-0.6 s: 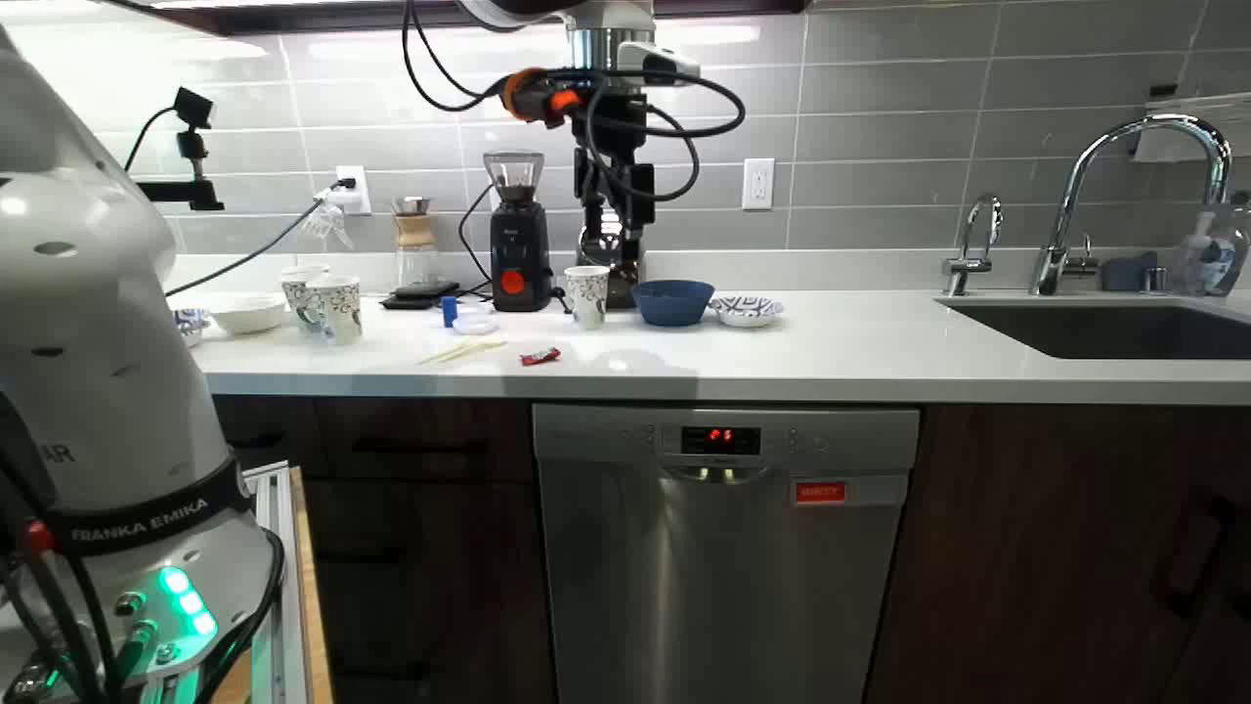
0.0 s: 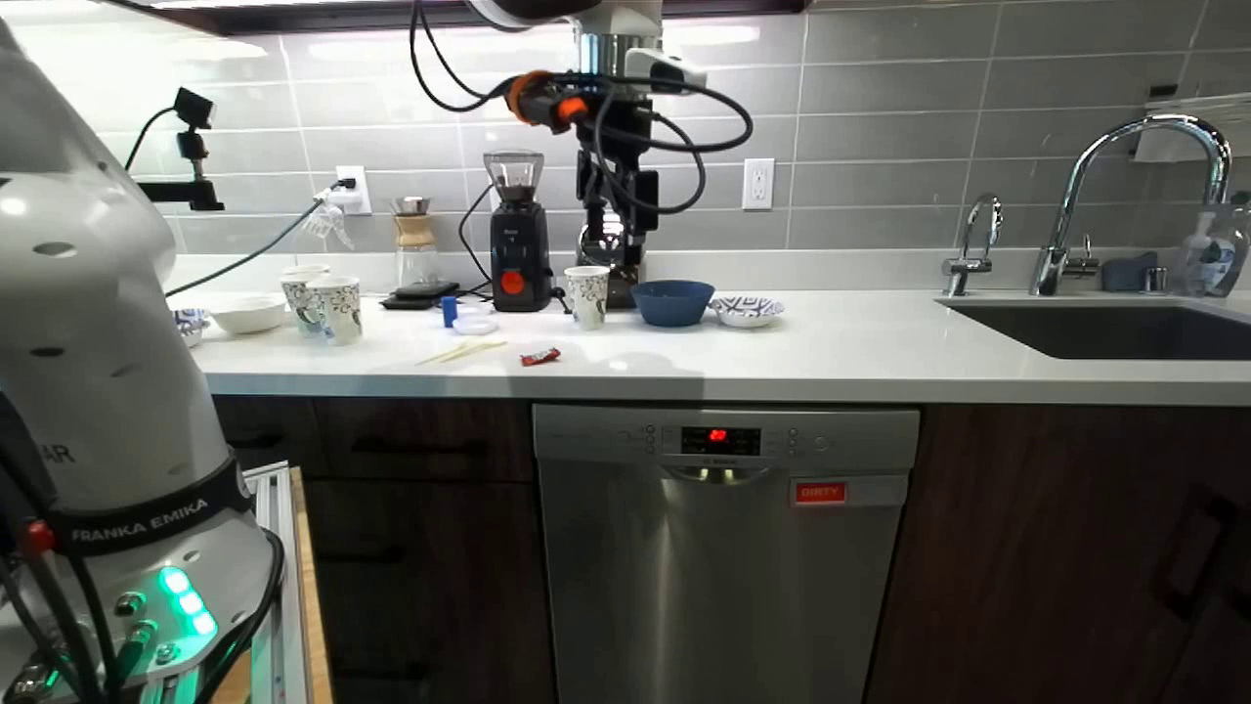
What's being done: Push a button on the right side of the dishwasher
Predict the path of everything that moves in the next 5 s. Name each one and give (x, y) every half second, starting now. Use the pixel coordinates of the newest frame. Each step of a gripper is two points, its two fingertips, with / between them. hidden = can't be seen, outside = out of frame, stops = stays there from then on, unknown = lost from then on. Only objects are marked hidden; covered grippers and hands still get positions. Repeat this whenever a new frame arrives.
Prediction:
gripper: (632, 264)/(599, 242) (660, 281)/(622, 240) (705, 322)/(668, 267) (760, 378)/(724, 318) (763, 379)/(728, 320) (754, 409)/(731, 361) (764, 426)/(759, 411) (776, 444)/(776, 443) (760, 446)/(759, 445) stops

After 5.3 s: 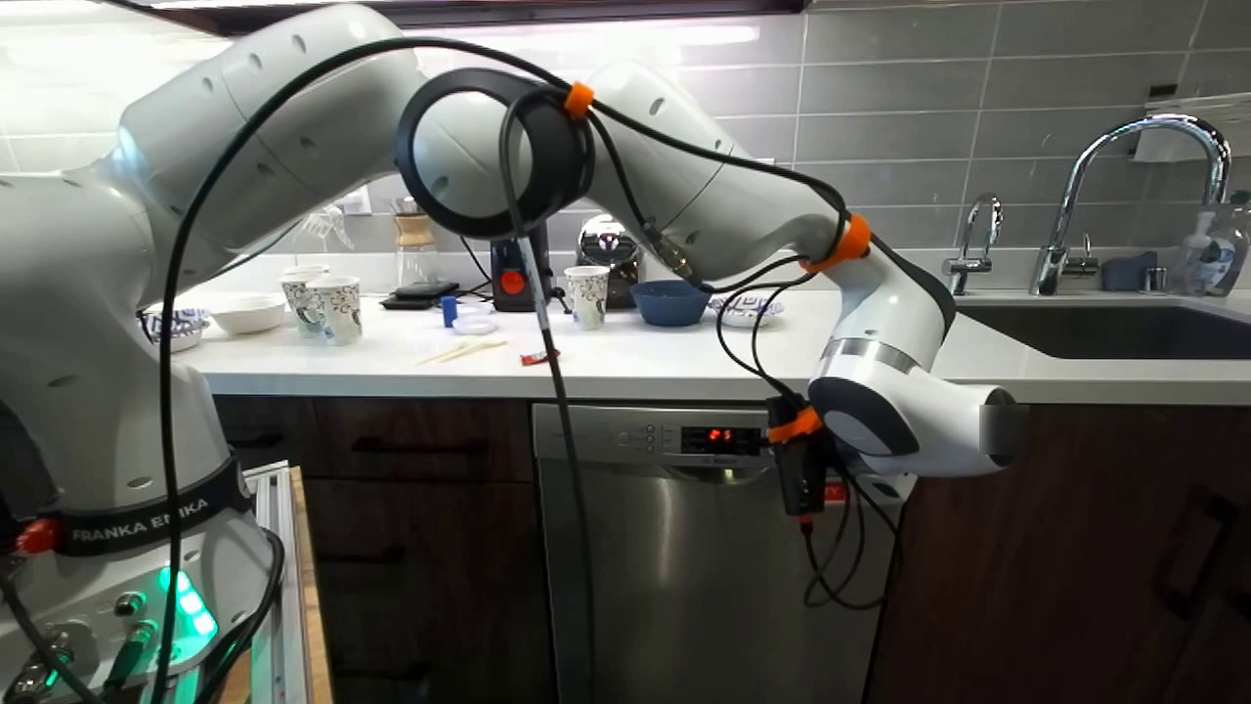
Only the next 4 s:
gripper: (758, 447)/(758, 447) (758, 446)/(758, 445) (759, 446)/(759, 445) (778, 451)/(778, 450) (766, 447)/(766, 446) (750, 443)/(746, 429) (762, 408)/(729, 375) (771, 333)/(710, 317) (756, 296)/(691, 291)

